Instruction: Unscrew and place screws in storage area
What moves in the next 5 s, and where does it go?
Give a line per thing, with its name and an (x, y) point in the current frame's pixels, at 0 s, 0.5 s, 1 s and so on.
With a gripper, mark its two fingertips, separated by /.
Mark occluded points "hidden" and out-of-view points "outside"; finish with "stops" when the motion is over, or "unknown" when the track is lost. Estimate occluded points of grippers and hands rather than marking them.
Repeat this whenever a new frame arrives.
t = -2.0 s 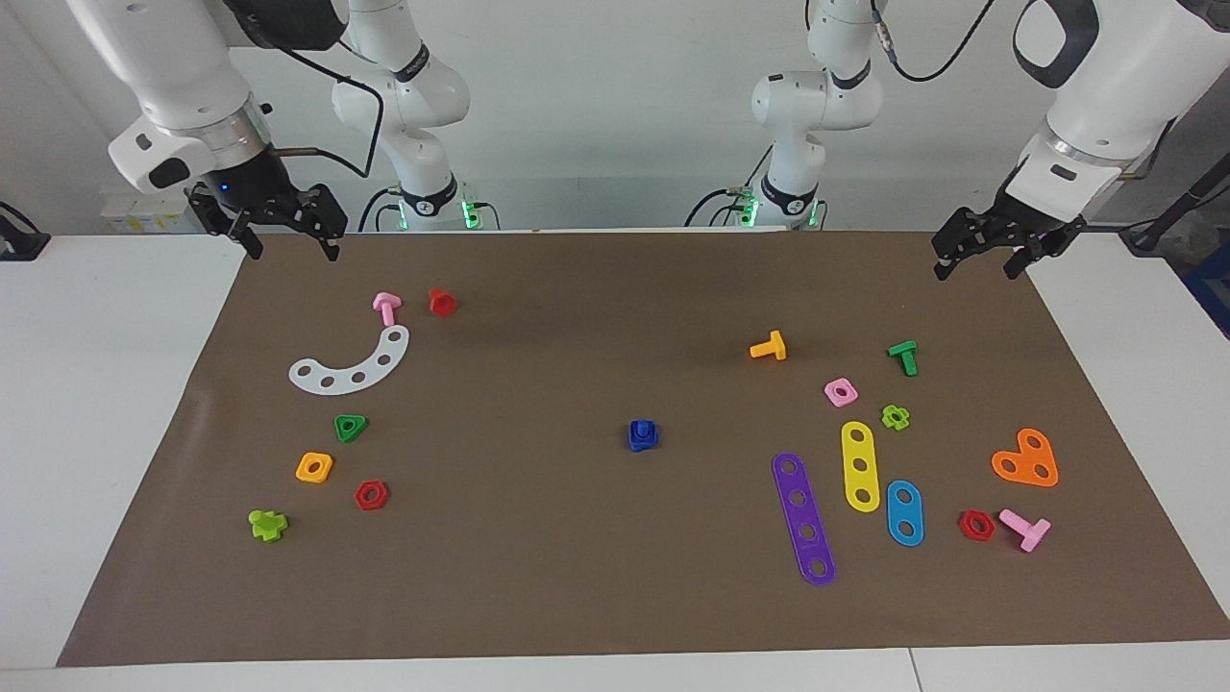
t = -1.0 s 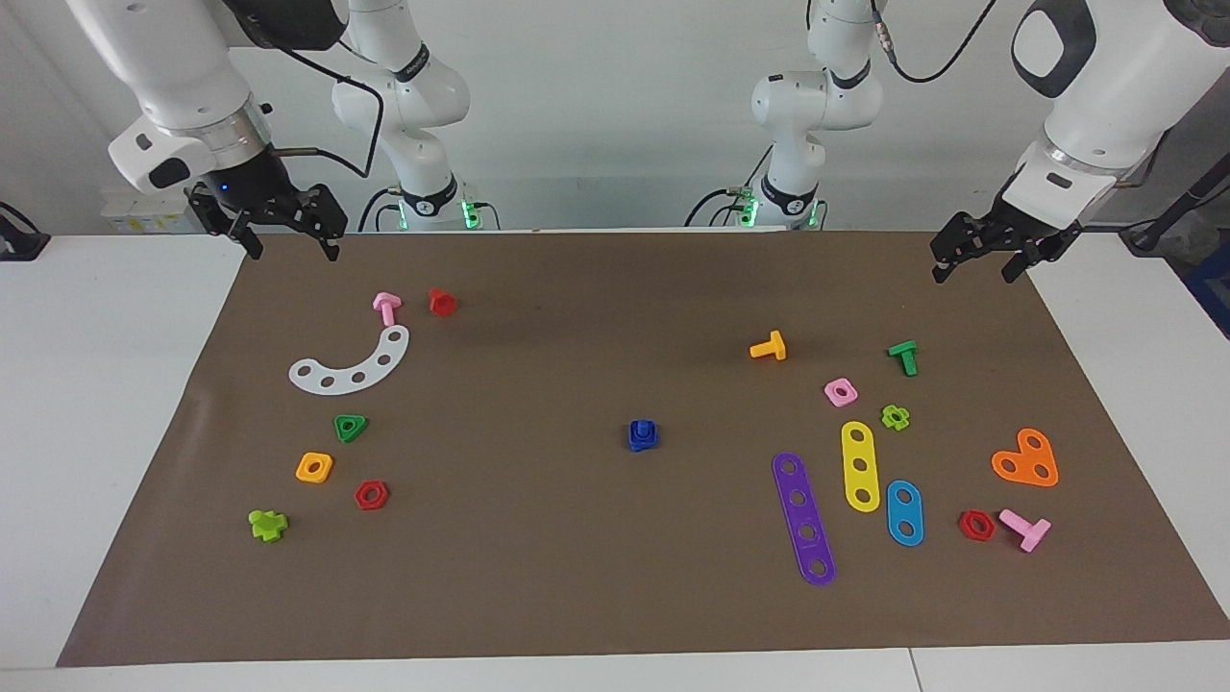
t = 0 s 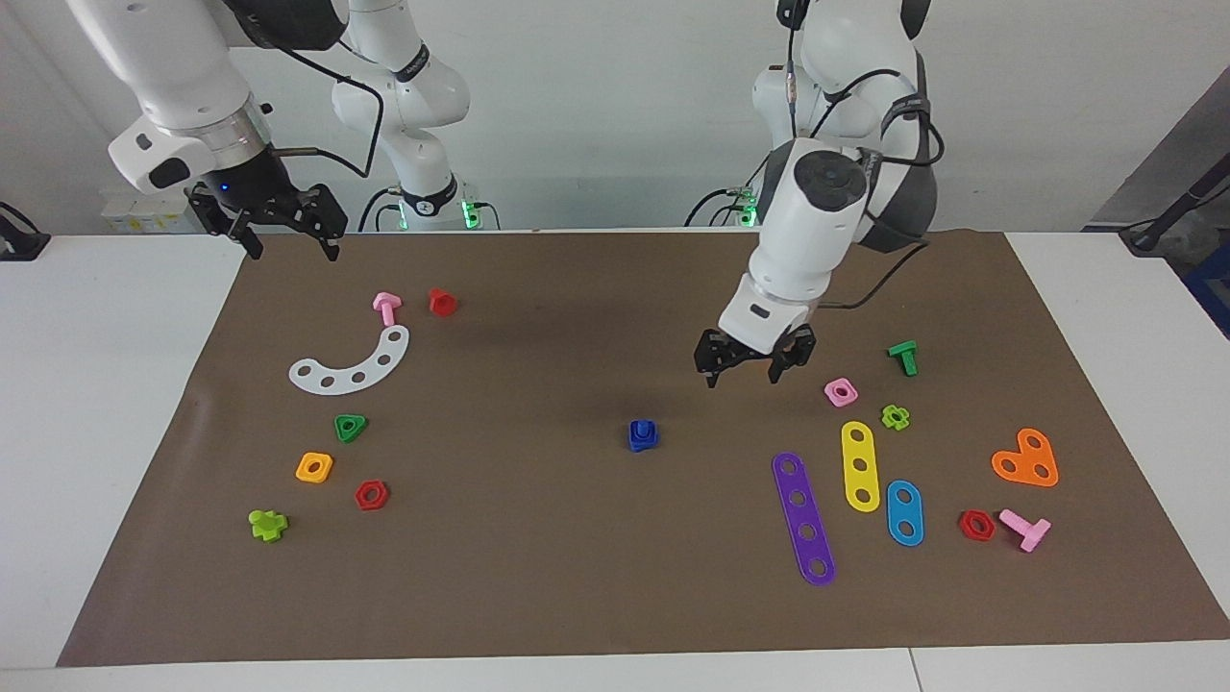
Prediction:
blue square nut: (642, 431) (642, 431) (642, 431) (642, 431) (642, 431) (642, 430) (645, 430) (647, 429) (648, 426) (717, 445) (780, 440)
robot's left gripper: (712, 383)/(769, 379) (642, 430)/(693, 426) (628, 437)/(676, 434) (624, 438)/(668, 436) (627, 438)/(668, 437) (629, 438)/(665, 438) (633, 438)/(659, 438) (633, 438)/(659, 437) (634, 431)/(660, 431) (690, 445)/(718, 442) (790, 451)/(817, 451)

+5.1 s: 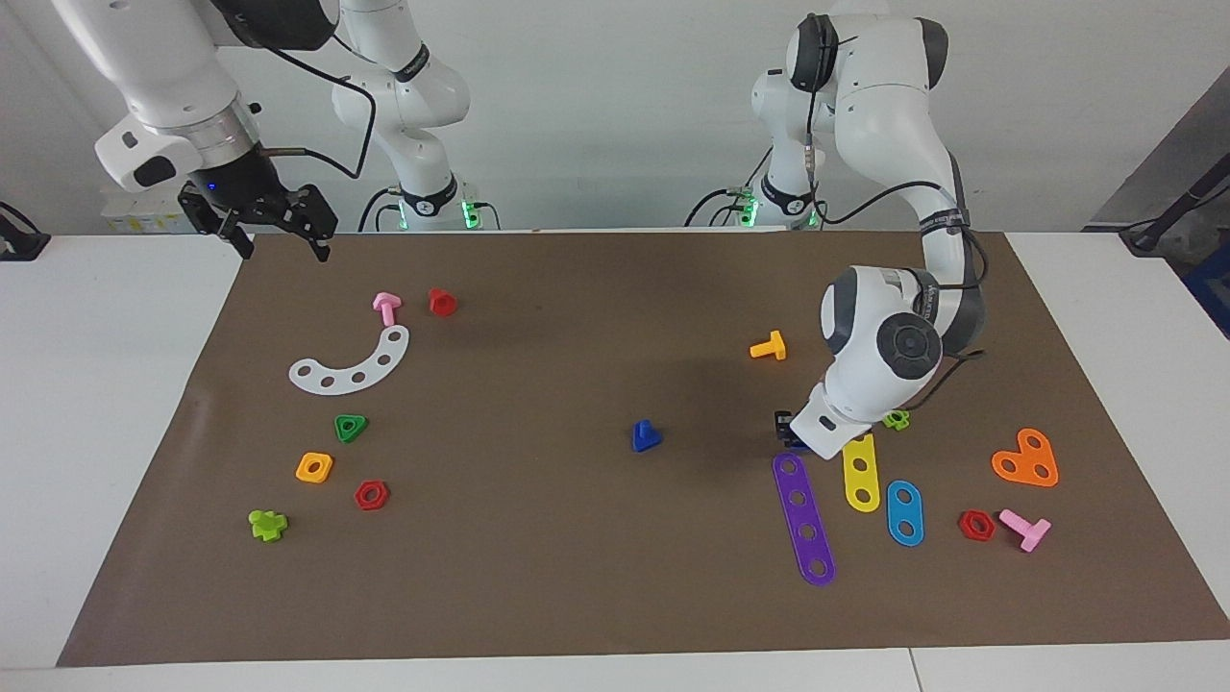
blue triangle-head screw: (644, 438) (644, 438) (644, 438) (644, 438) (644, 438) (644, 438) (644, 438) (644, 438) (636, 445) (487, 433) (435, 432)
robot's left gripper: (789, 441)/(816, 441) (775, 417)/(800, 418) (773, 419)/(825, 421) (887, 388)/(943, 389) (937, 307)/(996, 307) (967, 257)/(1033, 252) (974, 259)/(1040, 254) (971, 268)/(1037, 265) (955, 279)/(1018, 278) stops
robot's right gripper: (250, 252)/(321, 255) (248, 257)/(320, 259) (331, 285)/(404, 282) (543, 376)/(604, 372) (612, 408)/(665, 403) (630, 439)/(662, 436) (633, 435)/(662, 432) (635, 435)/(655, 433) (631, 440)/(642, 439) (471, 429)/(484, 428) (381, 427)/(393, 427)

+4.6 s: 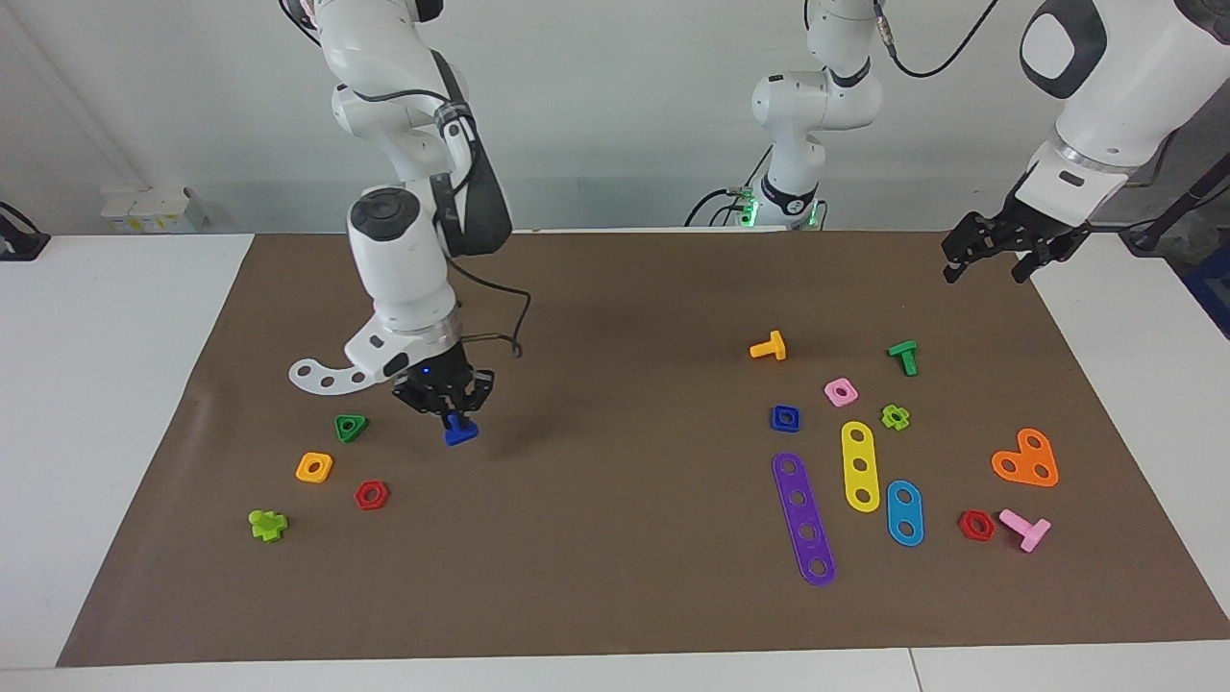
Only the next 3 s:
blue triangle-head screw: (459, 431) (430, 433) (402, 435) (384, 436) stops
robot's right gripper: (449, 425)/(461, 424) (382, 427)/(394, 427) (379, 430)/(391, 430) (340, 429)/(393, 429) (281, 332)/(347, 337) (245, 231)/(314, 235) (246, 235)/(315, 239)

